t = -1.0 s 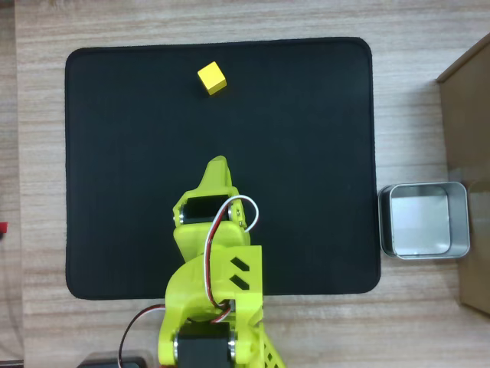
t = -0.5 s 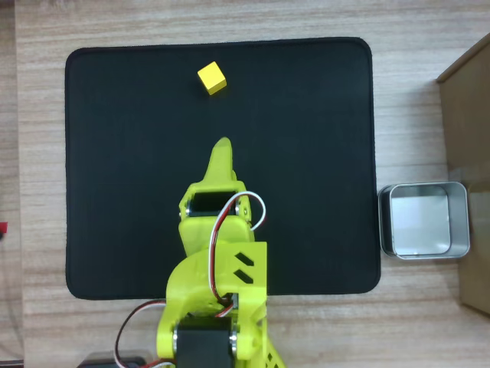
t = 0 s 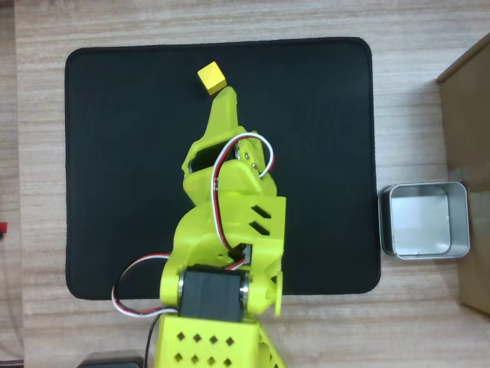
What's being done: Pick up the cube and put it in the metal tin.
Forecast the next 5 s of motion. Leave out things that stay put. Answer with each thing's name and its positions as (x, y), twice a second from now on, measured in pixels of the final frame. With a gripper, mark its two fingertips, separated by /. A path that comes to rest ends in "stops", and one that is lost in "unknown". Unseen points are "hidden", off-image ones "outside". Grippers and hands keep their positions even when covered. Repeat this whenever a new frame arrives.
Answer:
yellow cube: (212, 78) hidden hidden hidden hidden hidden hidden hidden (413, 204) stops
gripper: (253, 121)/(237, 89) (225, 78)/(199, 27) (223, 88)/(201, 44) (228, 96)/(221, 83) (238, 71)/(235, 58) (294, 110)/(293, 96) (393, 179)/(397, 166) (461, 228)/(465, 215) (446, 218)/(455, 191) (343, 151)/(344, 145) (252, 141)/(252, 141)

